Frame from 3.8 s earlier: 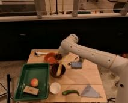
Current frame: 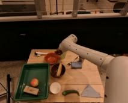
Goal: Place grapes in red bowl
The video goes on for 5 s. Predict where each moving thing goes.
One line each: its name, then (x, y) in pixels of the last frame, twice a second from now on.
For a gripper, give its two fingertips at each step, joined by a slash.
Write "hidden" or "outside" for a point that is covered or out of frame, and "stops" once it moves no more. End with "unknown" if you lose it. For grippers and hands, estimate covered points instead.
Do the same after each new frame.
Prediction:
dark purple grapes: (59, 52) (58, 52) (57, 53) (55, 53) (53, 53) (52, 53) (52, 54) (52, 55) (52, 59) stops
robot's right gripper: (61, 52)/(60, 51) (60, 51)/(60, 51) (59, 52)/(58, 51) (57, 52)/(56, 51) (55, 52)/(54, 51) (54, 52)/(53, 52) (57, 54)/(50, 51) (59, 55)/(48, 50) (58, 55)/(47, 50) (59, 54)/(48, 49) (59, 54)/(48, 49)

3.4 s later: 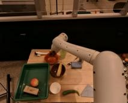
dark purple grapes: (52, 54) (52, 58) (52, 59) stops

